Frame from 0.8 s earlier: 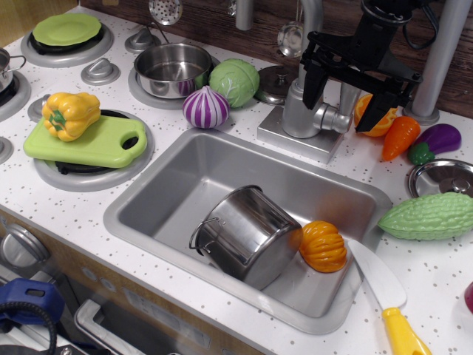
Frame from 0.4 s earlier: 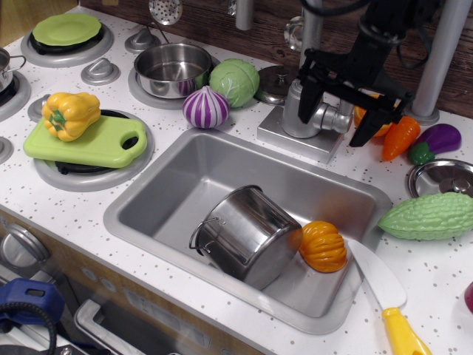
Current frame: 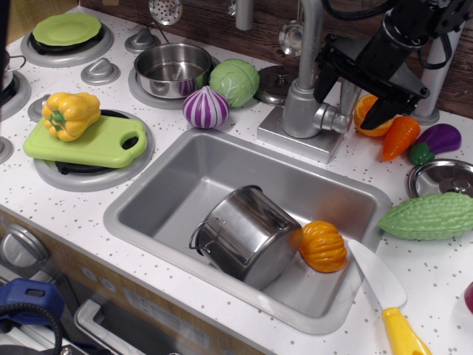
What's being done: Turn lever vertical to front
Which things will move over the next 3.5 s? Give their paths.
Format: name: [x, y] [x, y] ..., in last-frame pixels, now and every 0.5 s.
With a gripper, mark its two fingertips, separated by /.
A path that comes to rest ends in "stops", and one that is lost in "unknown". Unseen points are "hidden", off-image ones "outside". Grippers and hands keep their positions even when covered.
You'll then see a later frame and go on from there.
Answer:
silver faucet lever: [346, 106] [346, 106] [346, 106] [343, 113] [340, 120] [336, 128] [333, 135] [333, 137]
black robot gripper: [318, 101]/[365, 129] [324, 95]/[363, 117] [330, 89]/[361, 106] [324, 108]/[354, 123] [318, 128]/[347, 140] [313, 146]/[341, 156] [310, 158]/[337, 167] [309, 160]/[339, 170]

